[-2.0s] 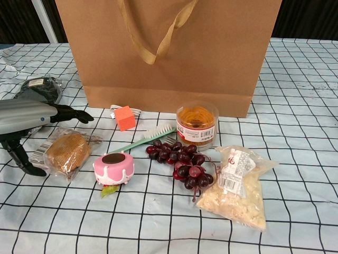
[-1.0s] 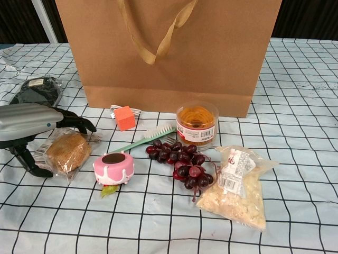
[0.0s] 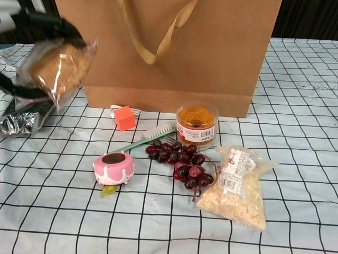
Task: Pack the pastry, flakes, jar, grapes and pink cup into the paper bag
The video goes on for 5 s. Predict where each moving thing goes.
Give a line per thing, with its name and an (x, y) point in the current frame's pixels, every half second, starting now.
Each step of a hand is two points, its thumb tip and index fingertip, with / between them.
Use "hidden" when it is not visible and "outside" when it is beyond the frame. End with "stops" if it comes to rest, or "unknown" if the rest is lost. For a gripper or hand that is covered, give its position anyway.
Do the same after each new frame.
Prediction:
right robot hand: outside outside outside outside outside outside (333, 184)/(278, 119) (255, 197)/(194, 142) (247, 193)/(180, 146) (254, 194)/(183, 156) (262, 194)/(192, 159)

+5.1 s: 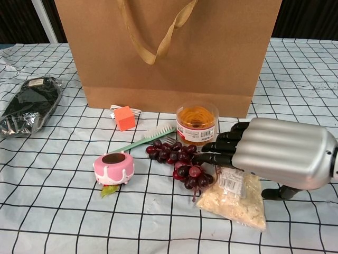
clear bag of flakes: (237, 187) (236, 188) (236, 189) (233, 191) (231, 182) (237, 159) (255, 111) (280, 61) hidden hidden hidden
bunch of dark red grapes: (183, 164) (183, 164) (183, 164) (182, 163) (181, 158) (178, 146) (183, 152) (189, 163) stops
right robot hand: (262, 194)/(193, 158) (260, 193)/(197, 152) (261, 194)/(201, 153) (249, 199)/(191, 157) (237, 190)/(191, 152) (240, 166)/(197, 122) (255, 117)/(218, 64) (276, 68)/(243, 7) outside outside outside

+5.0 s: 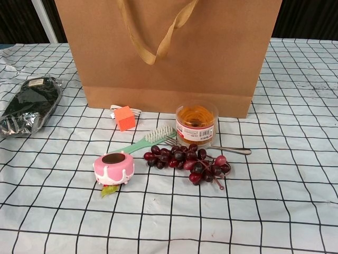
right robot hand: outside outside outside outside (296, 125)/(244, 83) (238, 128)/(195, 90) (218, 130)/(174, 93) (210, 133)/(169, 99) (206, 134)/(167, 102) (204, 136)/(168, 107) (204, 136)/(173, 112)

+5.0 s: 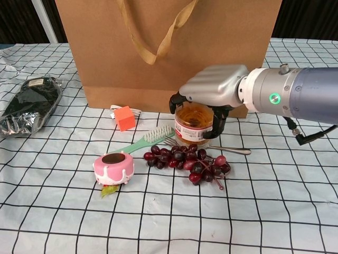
clear jar with orange contents: (194, 123) (207, 97) (252, 63) hidden hidden hidden hidden hidden hidden hidden hidden
right robot hand: (204, 136)/(173, 112) (217, 110)/(183, 80) (264, 77)/(228, 38) outside outside outside outside outside outside outside (248, 175)/(213, 113)

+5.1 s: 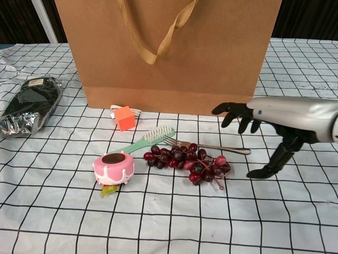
bunch of dark red grapes: (189, 163) (189, 163) (188, 162) (192, 159) (199, 155) (228, 100) hidden hidden hidden hidden hidden
right robot hand: (248, 175)/(213, 113) (213, 180)/(186, 126) (198, 180)/(178, 135) (193, 171)/(179, 138) (192, 159)/(184, 141) (218, 103)/(210, 80) outside outside outside outside outside

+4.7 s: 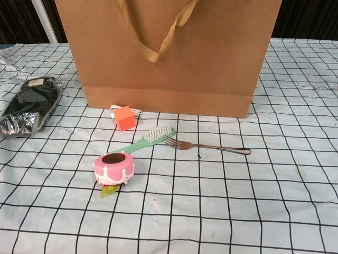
pink cake-shaped cup: (114, 170) (114, 170) (114, 170) (114, 170) (114, 170) (114, 170) (114, 171) (114, 172) (111, 168) (142, 126) (266, 50)
right robot hand: outside outside outside (248, 160)/(189, 111) (177, 182)/(121, 134) (147, 182)/(98, 139) (142, 185)/(96, 147) (134, 185)/(98, 155) (126, 181)/(96, 155) (156, 142)/(126, 109) outside

